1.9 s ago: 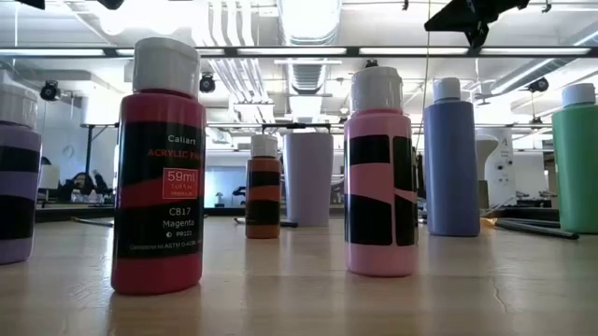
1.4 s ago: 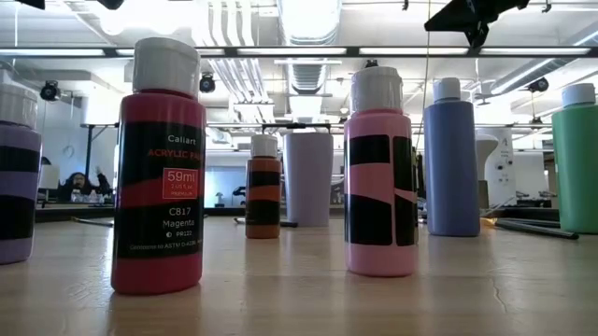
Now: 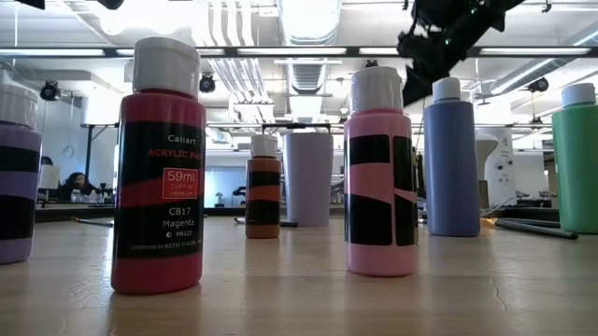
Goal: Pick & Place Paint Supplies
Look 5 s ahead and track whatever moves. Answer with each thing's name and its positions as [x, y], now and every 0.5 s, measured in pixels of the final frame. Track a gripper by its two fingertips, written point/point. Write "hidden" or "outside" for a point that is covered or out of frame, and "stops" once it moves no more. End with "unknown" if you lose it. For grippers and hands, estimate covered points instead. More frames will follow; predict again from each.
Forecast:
robot's right gripper: [396, 111]/[396, 111] [395, 145]/[396, 147] [400, 168]/[401, 170] [427, 183]/[425, 184] [420, 202]/[418, 202] [409, 203]/[407, 203] [408, 204]/[407, 204] [409, 210]/[408, 210] [404, 210]/[404, 210] [410, 216]/[411, 216] [412, 220]/[412, 219]

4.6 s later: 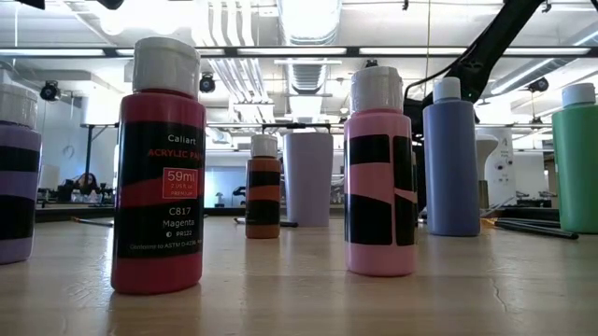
thin black paintbrush: [425, 221] [425, 221] [425, 221] [425, 215] [425, 209] [426, 189] [419, 135] [397, 67] [361, 34] [326, 38] [316, 56]
robot's right gripper: [410, 216]/[410, 216] [412, 222]/[412, 221] [413, 226]/[413, 226] [415, 226]/[415, 226] [415, 213]/[415, 213] [406, 181]/[406, 181] [398, 112]/[398, 112] [377, 37]/[377, 37] outside outside [313, 15]/[313, 15]

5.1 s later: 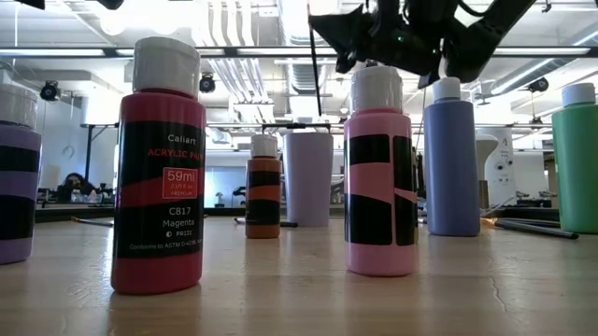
thin black paintbrush: [315, 60] [304, 96] [306, 117] [309, 137] [316, 161] [316, 164] [313, 168] [316, 171] stops
lavender cup: [308, 179] [308, 179] [311, 179] [313, 178] [321, 178] stops
robot's right gripper: [311, 20]/[311, 20] [297, 54]/[297, 54] [294, 81]/[294, 81] [295, 100]/[295, 100] [295, 120]/[295, 120] [296, 119]/[295, 124] [292, 107]/[290, 116] [330, 76]/[329, 83] [432, 96]/[435, 99] [457, 161]/[464, 162] [456, 181]/[466, 183]

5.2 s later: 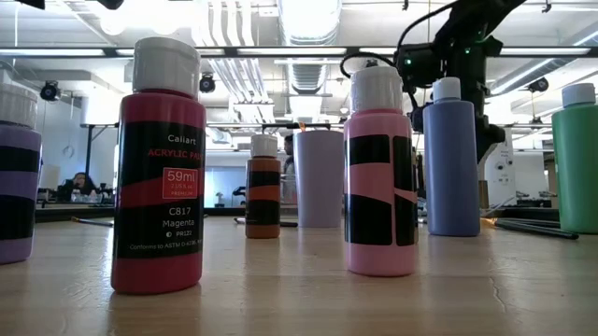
wide flat black paintbrush: [530, 228] [530, 228] [531, 228] [533, 228] [535, 229] [539, 229] [541, 229] [543, 229] stops
robot's right gripper: [452, 182]/[461, 184] [472, 207]/[483, 208] [472, 221]/[483, 223] [472, 225]/[477, 226] [472, 225]/[472, 225] [472, 225]/[472, 225] [470, 225]/[474, 225] [476, 225]/[484, 227] [479, 225]/[483, 225] [477, 221]/[488, 222] [490, 222]/[500, 223]

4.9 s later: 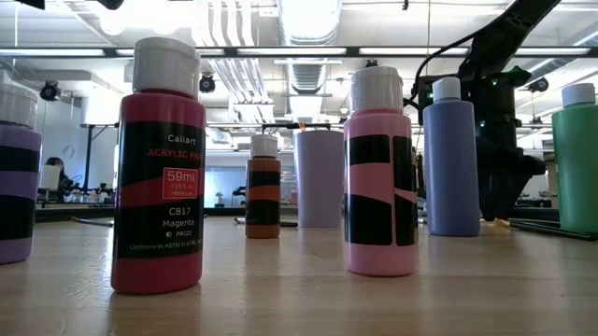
wide flat black paintbrush: [548, 229] [547, 229] [546, 224] [492, 183] [426, 132] [365, 84] [325, 47] [293, 86] [310, 105] [321, 125] [321, 147]
robot's right gripper: [489, 222]/[500, 223] [497, 226]/[502, 226] [490, 225]/[490, 225] [444, 196]/[444, 196] [380, 129]/[380, 129] [335, 47]/[335, 47] [307, 6]/[307, 6] [281, 32]/[281, 32] [311, 39]/[311, 39] [315, 64]/[315, 64] [319, 88]/[319, 88]

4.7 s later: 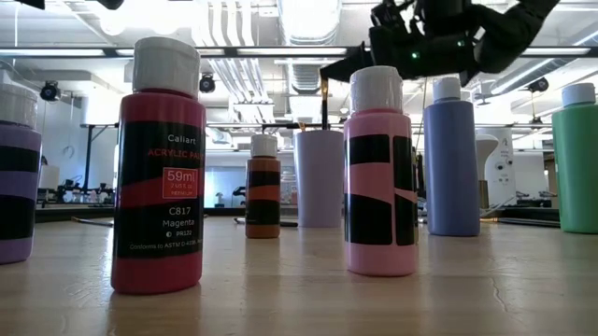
thin black paintbrush: [317, 173] [317, 173] [314, 163] stops
wide flat black paintbrush: [324, 131] [320, 158] [320, 166] stops
robot's right gripper: [322, 71]/[322, 71] [315, 102]/[315, 102] [313, 115]/[314, 115] [312, 88]/[314, 92] [348, 64]/[354, 68] [413, 101]/[422, 102] [446, 152]/[459, 152] [461, 183]/[474, 184] [463, 195]/[479, 197] [461, 207]/[477, 208] [465, 216]/[480, 218]

